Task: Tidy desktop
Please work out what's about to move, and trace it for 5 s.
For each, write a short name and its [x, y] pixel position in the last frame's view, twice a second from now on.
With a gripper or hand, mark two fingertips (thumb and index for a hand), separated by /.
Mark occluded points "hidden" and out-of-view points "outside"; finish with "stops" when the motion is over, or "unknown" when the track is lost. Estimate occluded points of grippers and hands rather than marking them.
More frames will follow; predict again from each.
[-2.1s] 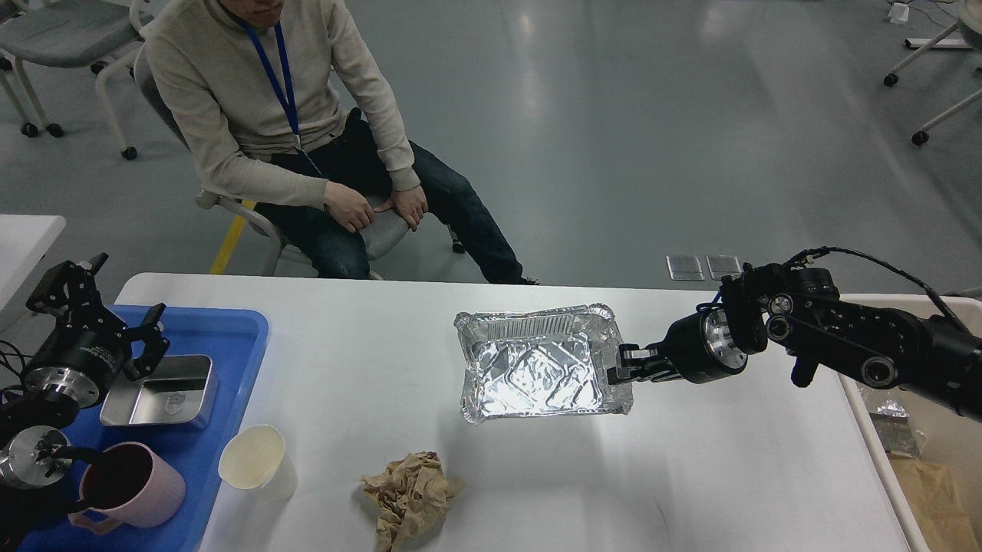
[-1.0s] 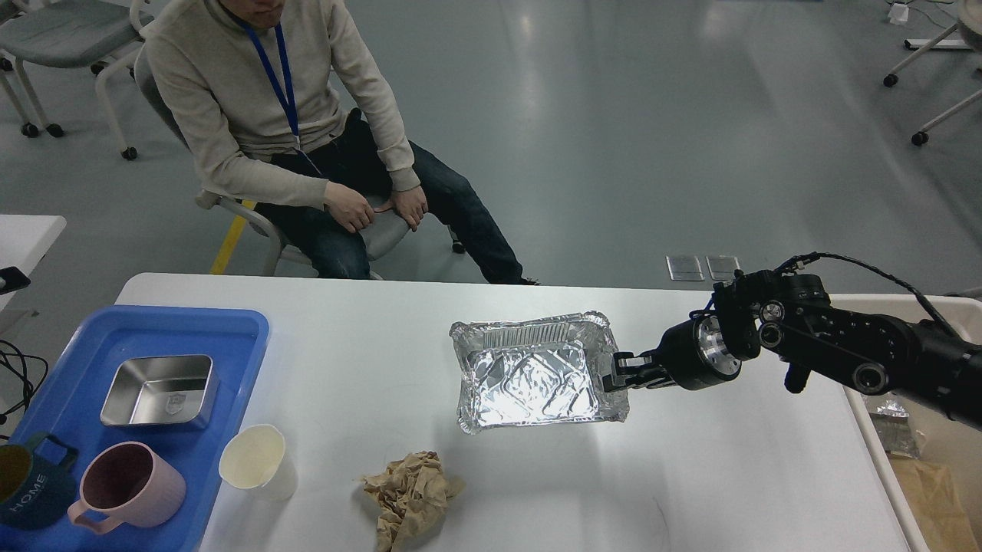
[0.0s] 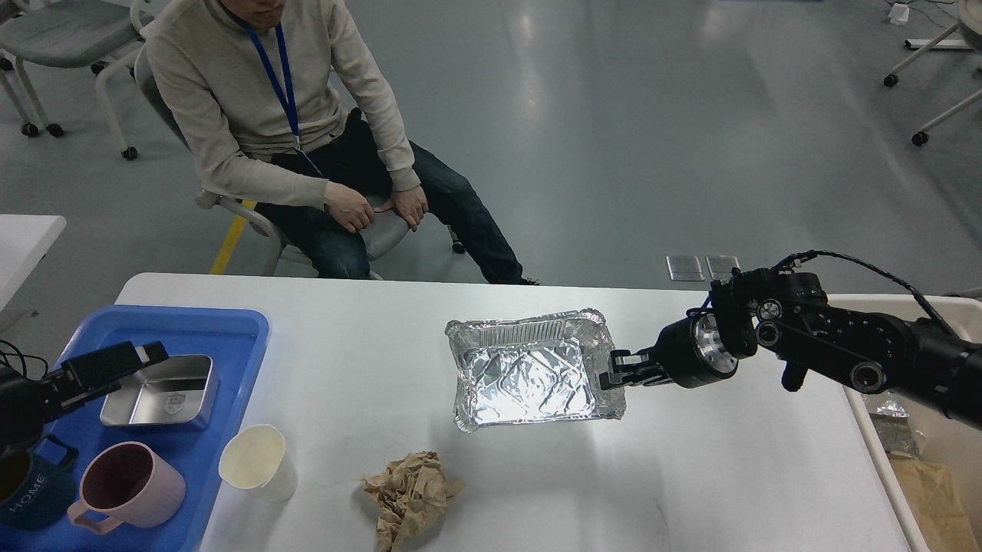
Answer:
aluminum foil tray: [535, 370] [535, 371] [535, 370] [534, 371] [532, 368] [532, 368] [532, 368] [524, 371] [490, 365] [485, 371] [485, 373]
white paper cup: [258, 463] [258, 463] [258, 463] [258, 463] [259, 462] [268, 465] [252, 376] [301, 252] [418, 290] [475, 336] [496, 344]
robot's left gripper: [167, 349]/[121, 377] [217, 391]/[171, 409] [239, 423]/[194, 438] [237, 434]/[198, 445] [251, 452]/[238, 456] [243, 460]/[243, 460] [224, 379]/[224, 379] [260, 242]/[260, 242] [390, 275]/[389, 275] [456, 326]/[455, 326] [481, 329]/[461, 328]
robot's right gripper: [597, 381]/[597, 381] [596, 384]/[596, 384] [596, 382]/[596, 382] [595, 382]/[595, 382] [594, 381]/[594, 381] [594, 379]/[594, 379] [594, 379]/[594, 379] [587, 382]/[587, 382] [557, 367]/[557, 367] [547, 371]/[547, 371] [547, 372]/[547, 372]

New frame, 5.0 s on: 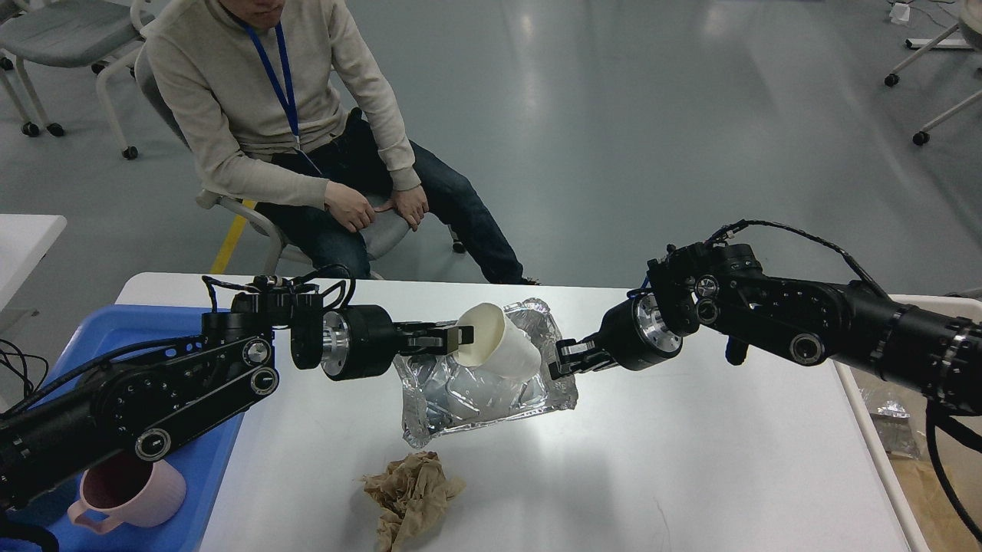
aluminum foil tray: [485, 373] [485, 374] [485, 367] [489, 369] [500, 365] [510, 361] [514, 359] stops
white paper cup: [496, 343] [502, 360] [502, 360] [506, 361] [518, 358] [529, 355] stops
robot's left gripper: [480, 329]/[464, 328] [504, 317]/[472, 314] [496, 294]/[464, 294] [479, 244]/[446, 250] [358, 254]/[319, 255] [193, 294]/[142, 303] [173, 311]/[120, 325] [215, 355]/[165, 370] [333, 420]/[291, 436] [356, 454]/[315, 475] [386, 473]/[347, 498]
robot's right gripper: [547, 372]/[547, 372] [548, 373]/[548, 373] [546, 371]/[546, 371] [552, 369]/[552, 369] [567, 371]/[567, 371] [574, 367]/[574, 367] stops

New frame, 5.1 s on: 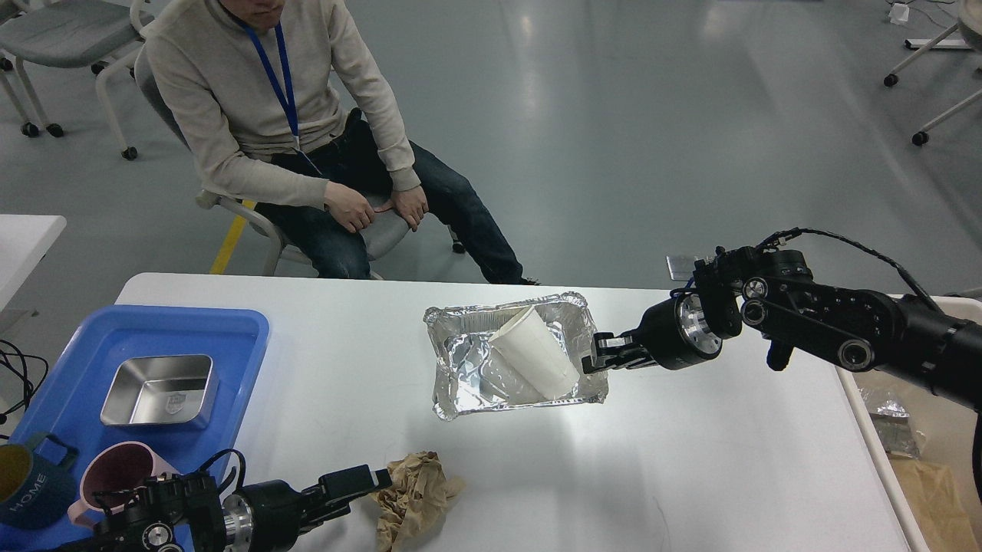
white paper cup: [532, 353] [529, 354] [517, 365] [517, 369] [521, 378] [526, 384] [521, 390] [514, 393] stops
crumpled brown paper: [411, 497] [411, 497] [408, 503] [399, 490] [357, 454] [329, 407] [371, 315] [456, 292] [505, 307] [501, 318] [517, 327]
robot's left gripper: [388, 474]/[350, 499] [410, 484]/[374, 510] [411, 513]/[401, 518] [411, 500]/[411, 500] [355, 457]/[355, 457] [322, 424]/[321, 424] [363, 257]/[362, 258] [454, 306]/[452, 306] [496, 318]/[494, 318] [502, 323]/[476, 320] [520, 333]/[481, 323]

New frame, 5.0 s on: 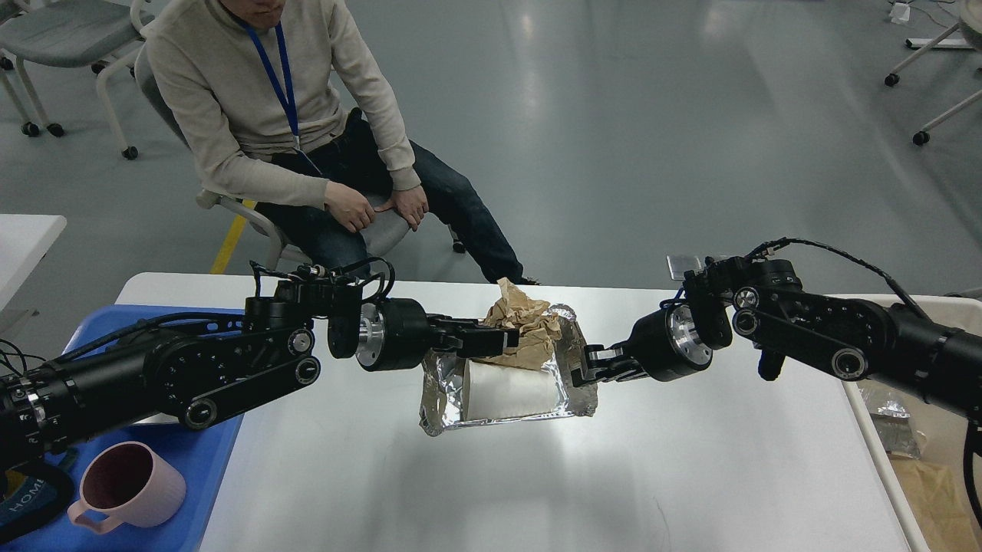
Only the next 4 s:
aluminum foil tray: [508, 368] [511, 365] [525, 353] [594, 340] [745, 311] [884, 305] [938, 340] [918, 434] [899, 420]
white paper cup: [509, 389] [512, 387] [525, 373] [591, 358] [737, 328] [864, 318] [928, 328] hidden hidden
crumpled brown paper: [517, 327] [520, 329] [536, 319] [605, 306] [769, 285] [914, 286] [971, 311] hidden hidden
hand on the left: [374, 212]/[371, 222] [374, 212]/[371, 222] [374, 212]/[371, 222] [374, 212]/[371, 222] [377, 211]/[373, 222] [378, 211]/[373, 223] [380, 219]/[375, 232] [371, 232]/[373, 249] [381, 228]/[382, 245]
hand on the right: [379, 209]/[413, 228] [379, 209]/[413, 228] [379, 209]/[413, 228] [379, 209]/[413, 228] [381, 217]/[408, 233] [385, 237]/[402, 244] [397, 243]/[407, 252] [395, 265]/[407, 273] [411, 264]/[422, 271]
robot's left gripper: [518, 331]/[479, 323] [532, 276]/[490, 279] [403, 120]/[390, 169] [255, 104]/[292, 166] [191, 149]/[244, 199] [184, 178]/[235, 225] [172, 196]/[228, 239] [184, 207]/[238, 249] [179, 213]/[234, 254]
robot's right gripper: [568, 378]/[568, 378] [573, 376]/[573, 376] [589, 366]/[589, 366] [662, 358]/[662, 358] [806, 345]/[806, 345] [928, 359]/[928, 359] [980, 390]/outside outside [976, 303]/[958, 362]

